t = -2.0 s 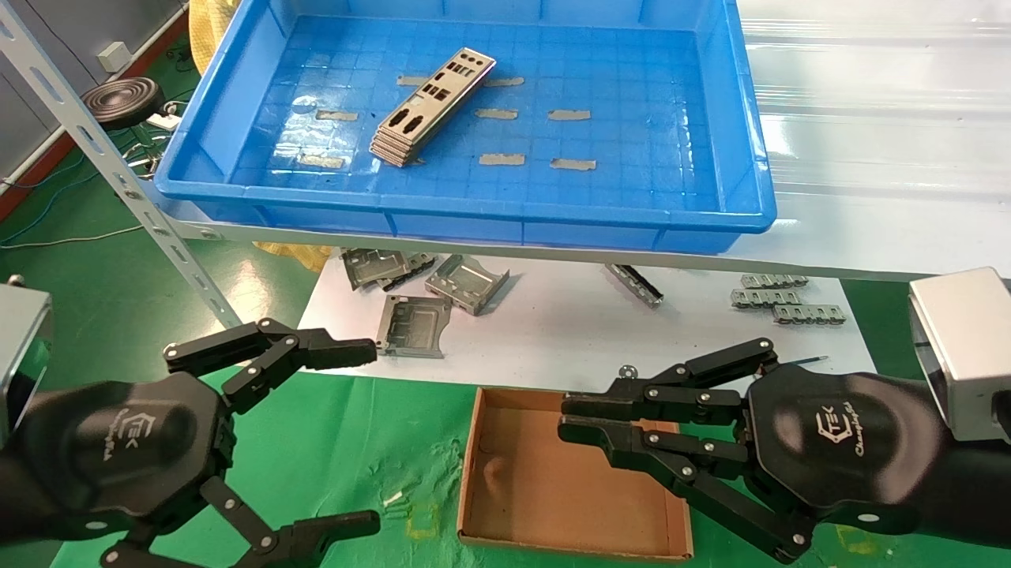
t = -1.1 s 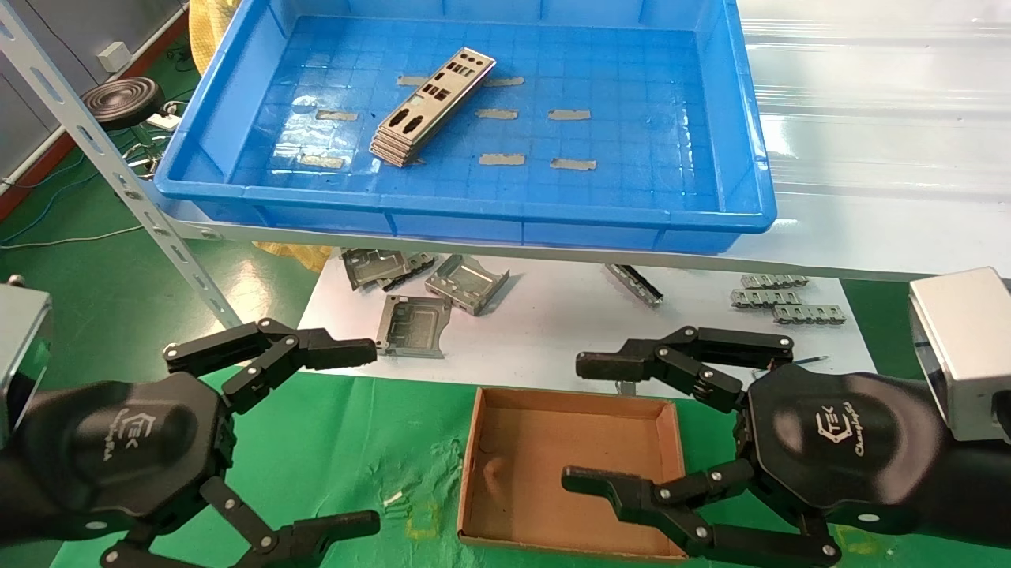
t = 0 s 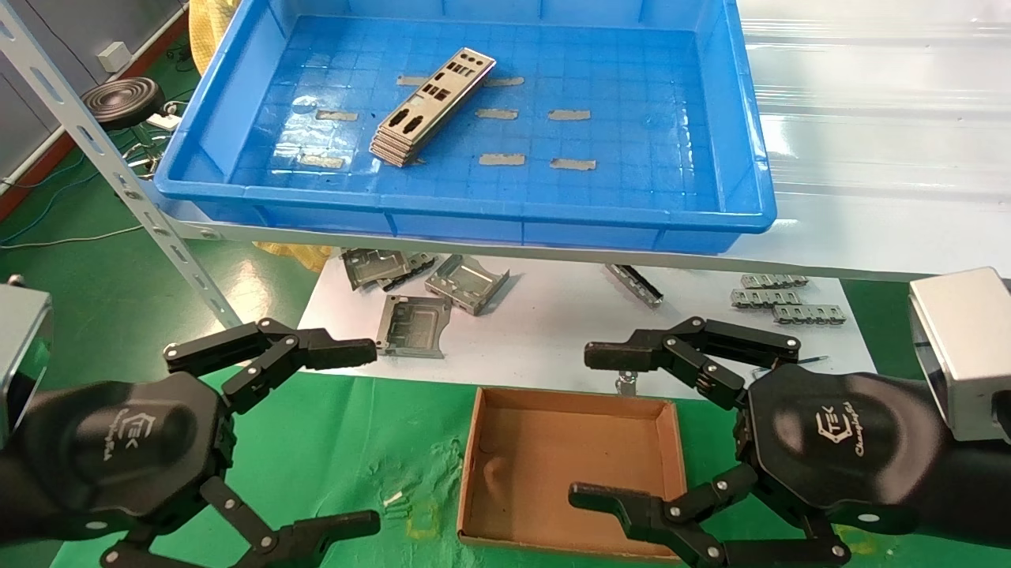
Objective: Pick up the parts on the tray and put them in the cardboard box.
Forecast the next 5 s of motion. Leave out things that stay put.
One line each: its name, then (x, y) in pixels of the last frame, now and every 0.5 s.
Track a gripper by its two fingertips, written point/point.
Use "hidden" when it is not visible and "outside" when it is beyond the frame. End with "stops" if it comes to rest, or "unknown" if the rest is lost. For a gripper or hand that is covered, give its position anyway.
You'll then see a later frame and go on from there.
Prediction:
metal I/O shield plate: (438, 95) (438, 95) (438, 95) (438, 95) (438, 95) (438, 95) (438, 95) (438, 95) (443, 96) (439, 63) (455, 137)
robot's left gripper: (357, 498)/(357, 360) (357, 498)/(357, 360) (360, 487)/(359, 351) (422, 279)/(395, 182) (473, 106)/(429, 49) (475, 98)/(428, 56) (475, 97)/(428, 57) (474, 96)/(429, 57) (470, 88)/(438, 60) (460, 43)/(441, 28) (464, 24)/(447, 7)
robot's right gripper: (583, 504)/(589, 357) (568, 470)/(574, 379) (562, 436)/(564, 407) (562, 425)/(562, 417) (562, 425)/(562, 417) (562, 425)/(562, 417) (562, 426)/(562, 416) (562, 443)/(565, 401) (572, 483)/(579, 371) (587, 513)/(594, 352) (591, 519)/(598, 349)

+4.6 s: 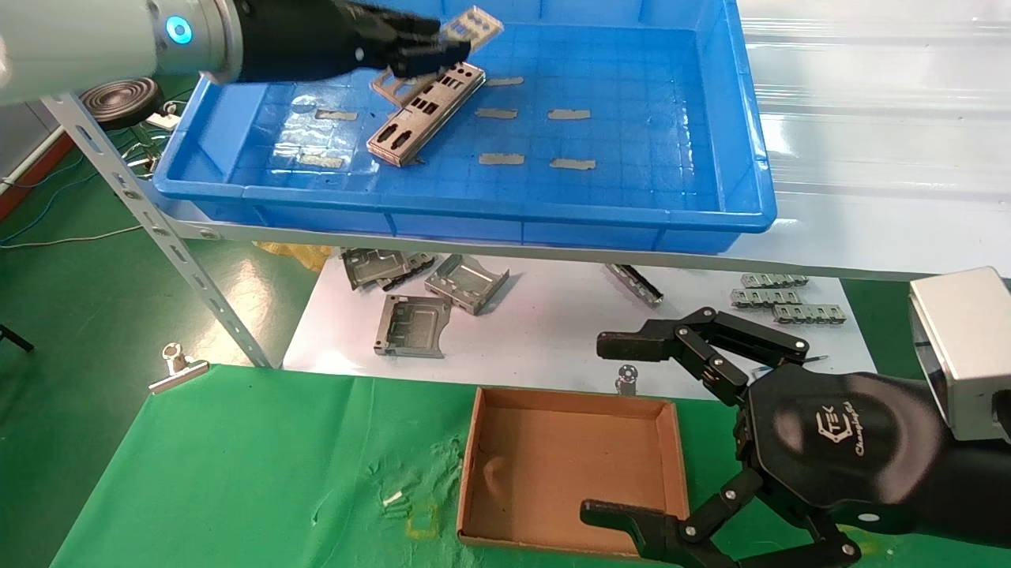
metal I/O shield plate: (438, 55) (459, 157) (480, 259) (521, 376) (549, 415) (568, 441) stops
robot's left gripper: (459, 31)/(440, 16) (467, 39)/(450, 20) (467, 185)/(460, 155) (533, 371)/(532, 338) (591, 443)/(591, 414) (585, 453)/(586, 426) (590, 453)/(589, 416) (601, 472)/(593, 402) (589, 472)/(578, 385) (550, 443)/(534, 355) (490, 424)/(474, 332)

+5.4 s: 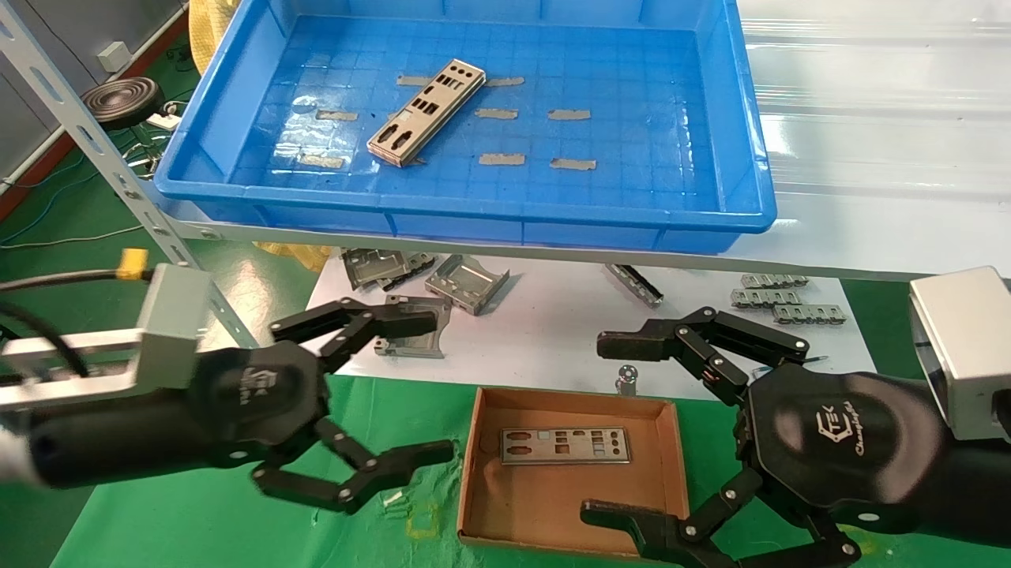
robot's left gripper: (437, 430)/(424, 328) (371, 479)/(368, 350) (350, 509)/(352, 365) (355, 501)/(356, 361) stops

